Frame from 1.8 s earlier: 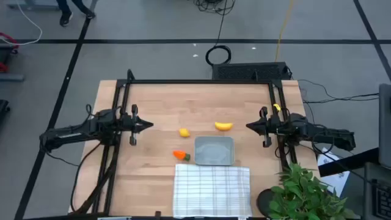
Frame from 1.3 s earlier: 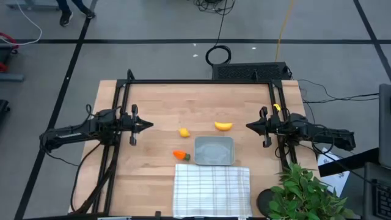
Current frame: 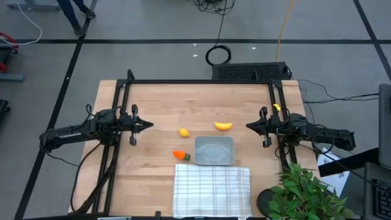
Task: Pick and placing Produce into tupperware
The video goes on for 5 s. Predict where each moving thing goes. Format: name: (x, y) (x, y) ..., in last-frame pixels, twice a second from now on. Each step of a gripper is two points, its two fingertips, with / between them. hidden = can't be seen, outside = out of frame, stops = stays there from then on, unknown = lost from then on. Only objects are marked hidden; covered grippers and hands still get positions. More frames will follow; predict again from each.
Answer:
robot's left gripper: (153, 124)/(153, 125) (153, 124)/(153, 125) (153, 124)/(153, 125) (153, 124)/(153, 125) (153, 124)/(153, 125) (153, 123)/(153, 124) (153, 121)/(153, 122) (153, 121)/(153, 122) (159, 119)/(159, 120) (164, 122)/(164, 123) (170, 125)/(170, 126)

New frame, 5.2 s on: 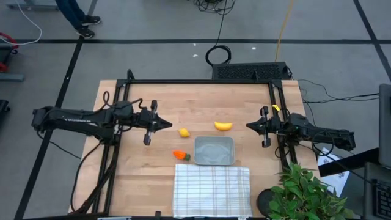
robot's left gripper: (172, 125)/(172, 126) (177, 130)/(177, 131) (181, 134)/(181, 135) (181, 134)/(181, 135) (179, 136)/(179, 137) (176, 137)/(176, 138) (175, 137)/(175, 138) (176, 136)/(176, 138) (177, 133)/(175, 144) (181, 136)/(178, 148) (184, 140)/(181, 152)

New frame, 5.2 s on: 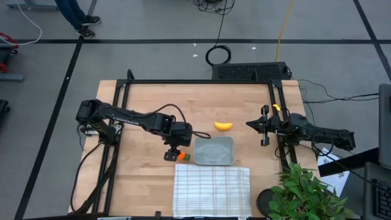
orange toy carrot: (181, 155) (181, 155) (181, 155) (181, 155) (181, 155) (181, 155) (181, 154) (183, 152) (185, 149) (188, 142) (190, 134)
robot's left gripper: (184, 142)/(181, 153) (185, 146)/(182, 157) (184, 149)/(181, 159) (184, 150)/(181, 160) (183, 150)/(180, 160) (184, 150)/(180, 160) (182, 153)/(180, 157) (184, 150)/(182, 155) (186, 147)/(184, 152) (188, 139)/(186, 144) (190, 130)/(189, 136)

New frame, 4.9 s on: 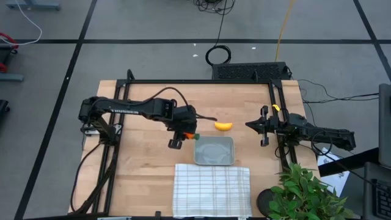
orange toy carrot: (190, 135) (192, 131) (198, 129) (207, 126) (210, 130) (212, 136) (214, 142) (213, 145) (212, 147) stops
robot's left gripper: (190, 132)/(189, 138) (191, 129)/(189, 134) (198, 128)/(197, 134) (206, 123)/(205, 129) (216, 126)/(214, 132) (217, 134)/(216, 140) (214, 139)/(213, 145) (214, 143)/(213, 149) (212, 145)/(211, 150) stops

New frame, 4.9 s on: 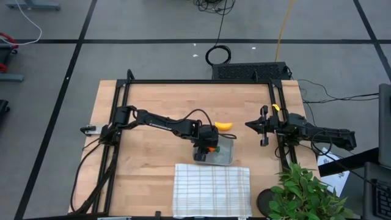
robot's left gripper: (211, 146)/(210, 151) (211, 142)/(209, 148) (210, 143)/(210, 148) (211, 144)/(210, 149) (211, 144)/(210, 149) (211, 145)/(210, 150) (211, 143)/(210, 151) (213, 143)/(211, 152) (215, 143)/(213, 153) (215, 144)/(214, 145) (215, 136)/(215, 136)

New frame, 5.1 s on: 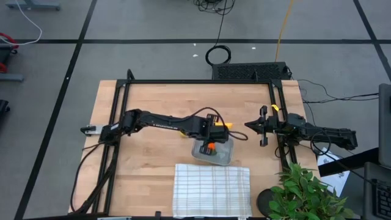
robot's left gripper: (215, 134)/(215, 134) (208, 126)/(208, 126) (205, 131)/(205, 131) (204, 133)/(204, 133) (207, 127)/(207, 127) (209, 123)/(209, 123) (200, 115)/(200, 115) (193, 127)/(193, 127) (178, 119)/(178, 119) (175, 121)/(175, 121) (174, 122)/(174, 122)

